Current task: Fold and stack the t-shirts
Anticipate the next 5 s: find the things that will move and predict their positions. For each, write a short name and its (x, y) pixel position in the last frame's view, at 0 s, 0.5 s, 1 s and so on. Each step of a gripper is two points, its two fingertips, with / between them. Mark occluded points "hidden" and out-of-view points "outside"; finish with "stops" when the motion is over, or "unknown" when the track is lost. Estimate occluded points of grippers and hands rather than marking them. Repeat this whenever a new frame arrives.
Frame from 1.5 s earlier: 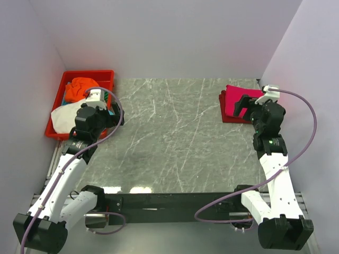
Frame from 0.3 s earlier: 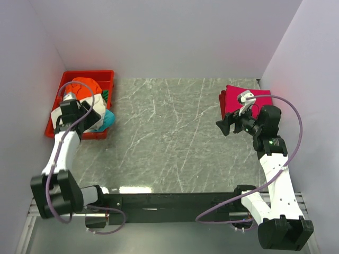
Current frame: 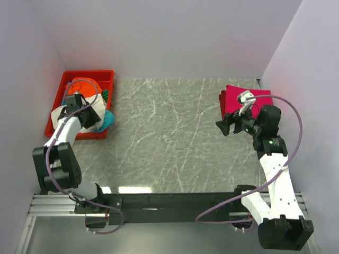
white t-shirt: (77, 114) (117, 113) (157, 112) (171, 126) (162, 140) stops
robot's left gripper: (95, 123)/(100, 119) (89, 76)/(89, 76) (134, 53)/(134, 53) (161, 96)/(163, 96) (141, 110)/(154, 111) (157, 143)/(168, 150) (162, 150)/(174, 156) (163, 149)/(171, 152) (161, 151)/(163, 151) (159, 141)/(171, 139) (165, 142)/(165, 142)
robot's right gripper: (217, 122)/(231, 114) (216, 122)/(230, 114) (217, 122)/(231, 114) (221, 121)/(236, 113) (211, 138)/(220, 125) (201, 153)/(201, 138) (193, 155)/(190, 140) (187, 148)/(187, 146) (188, 140)/(188, 140) stops

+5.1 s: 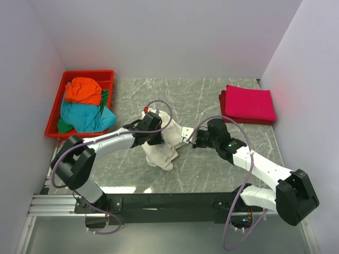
white t-shirt: (163, 139) (183, 127) (202, 115) (200, 120) (189, 128) (186, 125) (175, 120) (175, 120) (175, 120) (179, 139) (182, 151)
robot's left gripper: (164, 141)/(164, 141) (161, 115)/(161, 115) (167, 103)/(167, 103) (133, 124)/(133, 124) (116, 120)/(116, 120) (124, 100)/(125, 99) (124, 86)/(137, 84) (136, 141)/(147, 142) (142, 150)/(155, 151) (151, 166)/(151, 166) (143, 166)/(155, 169)
robot's right gripper: (191, 136)/(191, 136) (213, 98)/(213, 98) (257, 62)/(257, 62) (263, 69)/(263, 69) (260, 78)/(260, 78) (226, 62)/(226, 62) (212, 94)/(224, 89) (210, 144)/(212, 133) (208, 145)/(210, 138) (221, 159)/(221, 159) (224, 162)/(224, 154)

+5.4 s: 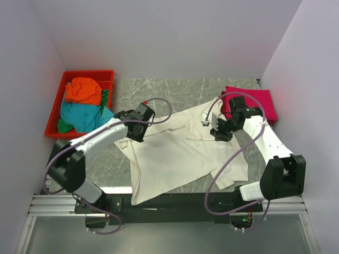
robot's left gripper: (135, 138)/(138, 139) (118, 141)/(123, 143) (115, 141)/(120, 140) (120, 148)/(123, 146) (120, 149)/(122, 148) (120, 147)/(123, 146) (122, 146)/(122, 146) (122, 140)/(122, 140) stops

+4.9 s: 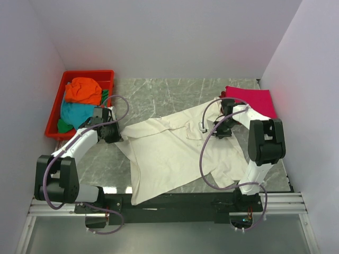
white t-shirt: (182, 151) (181, 149) (182, 114) (191, 116) (199, 144) (171, 149) (167, 134) (179, 84) (218, 128) (186, 147) (175, 145)
robot's left gripper: (123, 140)/(123, 140) (116, 120)/(116, 120) (89, 78)/(89, 78) (36, 71)/(36, 71) (77, 79)/(77, 79) (114, 110)/(114, 110) (115, 97)/(115, 97) (86, 67)/(86, 67) (75, 74)/(75, 74) (118, 105)/(118, 105) (113, 107)/(113, 107)
robot's right gripper: (219, 138)/(219, 138) (219, 99)/(219, 99) (248, 52)/(248, 52) outside (324, 18)/(324, 18) (209, 76)/(209, 76) (210, 69)/(210, 69) (292, 25)/(292, 25) outside (225, 65)/(225, 65) (203, 78)/(203, 78)

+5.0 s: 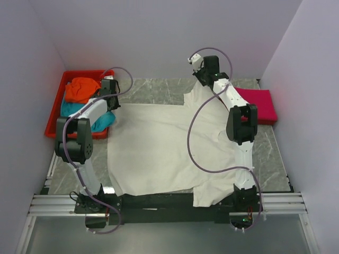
white t-shirt: (175, 146) (174, 144) (173, 143) (173, 144) (173, 146) (173, 150) (173, 152) stops
robot's left gripper: (113, 107)/(113, 107) (113, 101)/(113, 101) (115, 99)/(115, 99) (113, 99)/(113, 99) (112, 105)/(112, 105) (110, 105)/(110, 105) (109, 108)/(109, 108) (112, 110)/(112, 110) (111, 113)/(111, 113) (112, 116)/(112, 116) (109, 120)/(116, 120)
robot's right gripper: (202, 79)/(202, 79) (208, 73)/(208, 73) (208, 78)/(208, 78) (212, 88)/(212, 88) (213, 101)/(213, 101) (217, 109)/(217, 109) (219, 113)/(219, 113) (223, 111)/(223, 111) (224, 114)/(224, 114) stops

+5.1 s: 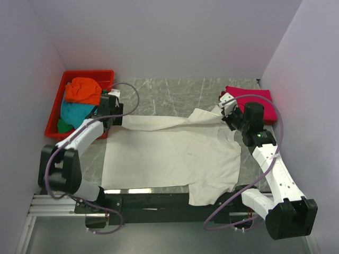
robot's left gripper: (108, 118)/(118, 119) (104, 106)/(118, 107) (104, 116)/(118, 117) (108, 118)/(121, 120) (109, 119)/(123, 121) (110, 119)/(123, 121) (111, 119)/(124, 121) (110, 119)/(124, 121) (130, 117)/(137, 117) (157, 119)/(159, 118) (158, 121)/(160, 120)
robot's right gripper: (225, 115)/(225, 115) (223, 119)/(223, 119) (220, 140)/(220, 140) (214, 141)/(218, 132) (200, 131)/(205, 125) (200, 134)/(201, 132) (196, 133)/(196, 133) (187, 147)/(188, 144) (227, 121)/(231, 118) (231, 121)/(234, 119) (228, 119)/(231, 116)

